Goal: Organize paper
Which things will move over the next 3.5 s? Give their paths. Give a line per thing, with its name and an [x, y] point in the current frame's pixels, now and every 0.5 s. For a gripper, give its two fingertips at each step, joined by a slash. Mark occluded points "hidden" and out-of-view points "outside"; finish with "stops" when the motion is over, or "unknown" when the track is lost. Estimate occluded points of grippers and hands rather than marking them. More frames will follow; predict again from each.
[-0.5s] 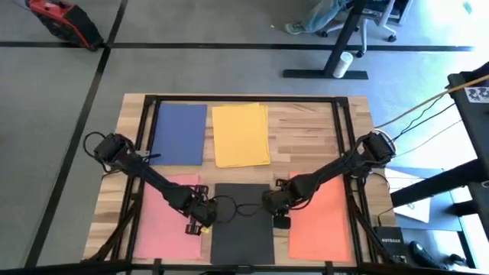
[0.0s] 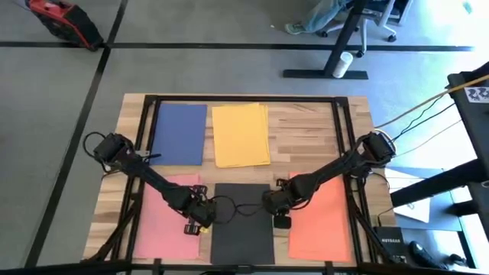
left gripper: [195, 219]/[195, 216] [193, 221]/[193, 218] [190, 222]/[191, 219] [193, 204]/[194, 201] [197, 185]/[197, 184] [194, 167]/[194, 165] [188, 151]/[188, 150] [187, 149]/[187, 147]
right gripper: [274, 209]/[274, 206] [274, 209]/[274, 206] [274, 209]/[274, 206] [278, 197]/[278, 194] [283, 184]/[283, 182] [292, 167]/[292, 165] [302, 150]/[302, 149] [303, 150]/[303, 149]

